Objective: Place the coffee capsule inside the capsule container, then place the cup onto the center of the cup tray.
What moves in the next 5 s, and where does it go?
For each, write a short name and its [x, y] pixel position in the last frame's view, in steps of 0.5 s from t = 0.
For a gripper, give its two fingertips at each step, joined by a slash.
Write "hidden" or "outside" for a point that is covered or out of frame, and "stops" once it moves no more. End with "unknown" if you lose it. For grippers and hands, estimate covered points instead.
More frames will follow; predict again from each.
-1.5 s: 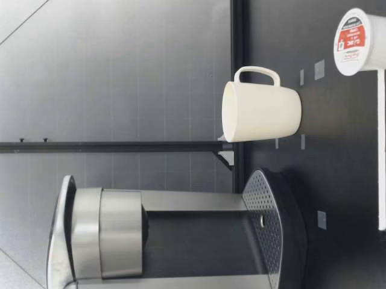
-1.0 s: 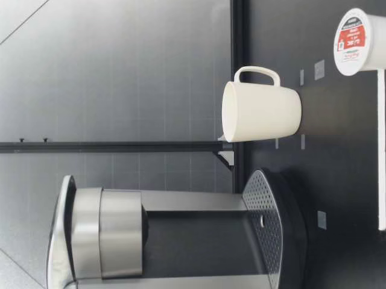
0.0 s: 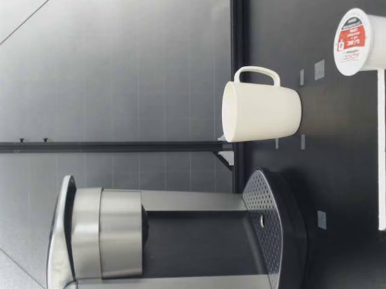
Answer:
white coffee capsule: [369, 43] [369, 43] [369, 43] [369, 43] [369, 43] [365, 45] [341, 51] [296, 62] [274, 66] [286, 60] [291, 59]
left gripper: outside outside outside outside outside outside outside outside [68, 234]/[65, 231] [68, 224]/[65, 222] [68, 220]/[65, 218]
right gripper: outside outside outside [378, 13]/[337, 43] [385, 30]/[339, 53] [379, 36]/[337, 56] [347, 44]/[312, 61] [292, 56]/[268, 69] [264, 61]/[246, 71] [277, 54]/[256, 65] [283, 52]/[261, 63]

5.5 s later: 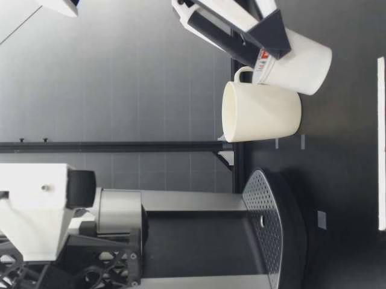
white coffee capsule: [293, 60] [293, 60] [291, 62] [287, 65] [280, 71] [275, 76] [140, 119] [49, 147] [36, 175] [46, 187] [58, 195]
silver coffee machine lid with handle: [74, 234] [64, 234] [49, 236] [41, 238] [33, 241] [27, 244] stops
left gripper: [68, 219]/[64, 217] [46, 223]/[42, 220] [14, 229]/[10, 227] [4, 234]/[0, 231] [0, 242]/[0, 238] outside outside outside outside outside outside
right gripper: [285, 54]/[263, 64] [285, 54]/[263, 64] [283, 55]/[261, 66] [279, 60]/[258, 70] [271, 65]/[250, 75] [264, 70]/[245, 79] [128, 113]/[131, 105] [36, 148]/[46, 136] [24, 180]/[33, 166] [36, 193]/[44, 178] [50, 201]/[56, 186]

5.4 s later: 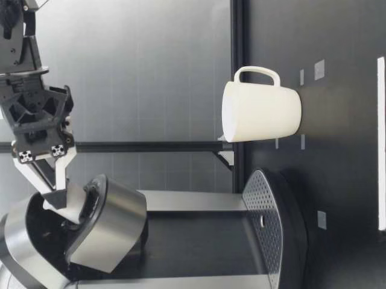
white coffee capsule: [68, 201] [84, 211] [84, 211] [84, 211] hidden hidden hidden hidden hidden hidden hidden
silver coffee machine lid with handle: [27, 244] [27, 244] [27, 244] [29, 243] [40, 240] [51, 237] [62, 235] [72, 234] stops
left gripper: outside outside outside outside outside outside [21, 234]/[16, 231] [29, 226]/[26, 223] outside outside outside
right gripper: [61, 208]/[66, 193] [64, 215]/[69, 196] [54, 195]/[57, 180] [21, 158]/[29, 146] [13, 140]/[18, 130] [5, 123]/[7, 114] [0, 110]/[0, 103] [0, 110]/[0, 102] [61, 90]/[64, 86] [129, 50]/[124, 57] [185, 53]/[179, 60]

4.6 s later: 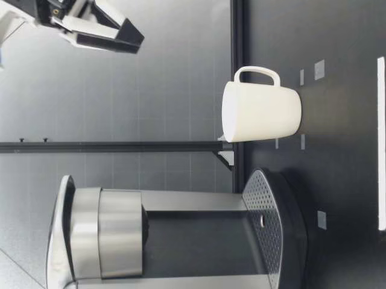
cream mug: [261, 109] [261, 109] [261, 109] [261, 109] [261, 109] [261, 109] [254, 116] [237, 138] [222, 182] [225, 198] [228, 205]
right gripper: [142, 41]/[136, 51] [196, 55]/[190, 62] [214, 62]/[207, 68] [231, 68]/[225, 75] [248, 73]/[241, 79] [256, 76]/[249, 80] [248, 84]/[244, 86] [232, 107]/[228, 109] [220, 153]/[219, 155] [221, 169]/[228, 173] [223, 175]/[227, 177]

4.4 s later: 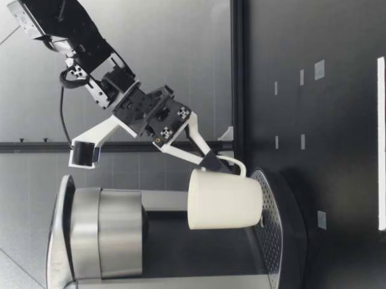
cream mug: [224, 197] [227, 203] [230, 210] [233, 215] stops
left gripper: outside outside outside outside outside outside [29, 240]/[25, 237] [39, 236]/[35, 232] [46, 233]/[44, 229] [49, 232]/[46, 229] [38, 226]/[35, 223]
right gripper: [220, 168]/[228, 172] [223, 174]/[227, 176] [225, 180]/[226, 180] [225, 180]/[223, 179] [211, 156]/[211, 154] [197, 132]/[198, 130] [186, 113]/[188, 110] [187, 110]/[189, 107] stops

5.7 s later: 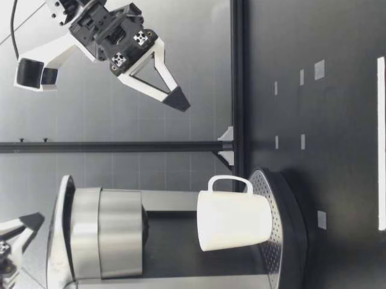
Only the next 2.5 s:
left gripper: [43, 217]/[40, 213] [51, 215]/[48, 211] [51, 215]/[49, 211] [51, 217]/[49, 212] [51, 215]/[49, 211] [37, 211]/[34, 206]
right gripper: [186, 110]/[188, 107] [190, 109]/[192, 107] [193, 108]/[195, 106] stops

